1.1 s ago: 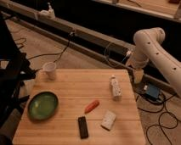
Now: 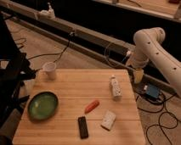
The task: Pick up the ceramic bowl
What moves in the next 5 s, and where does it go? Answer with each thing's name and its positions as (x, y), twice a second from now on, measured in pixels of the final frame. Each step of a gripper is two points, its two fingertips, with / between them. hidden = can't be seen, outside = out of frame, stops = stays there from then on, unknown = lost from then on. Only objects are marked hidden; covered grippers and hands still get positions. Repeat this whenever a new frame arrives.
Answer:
robot's right gripper: (136, 84)/(128, 67) (136, 84)/(128, 67) (136, 83)/(128, 67) (120, 78)/(109, 63) (104, 78)/(92, 64) (104, 78)/(92, 64) (95, 80)/(81, 67) (86, 89)/(71, 78) (77, 95)/(60, 86) (78, 95)/(61, 86) (74, 97)/(57, 88)

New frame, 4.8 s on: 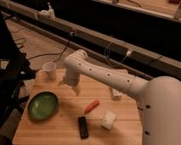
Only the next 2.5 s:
green ceramic bowl: (43, 106) (43, 106) (43, 106) (44, 103) (46, 94) (48, 86)
robot's right gripper: (77, 96)/(60, 87) (70, 101)/(53, 93) (64, 108)/(46, 101) (60, 108)/(49, 103) (59, 101)/(58, 100) (62, 92)/(61, 91)

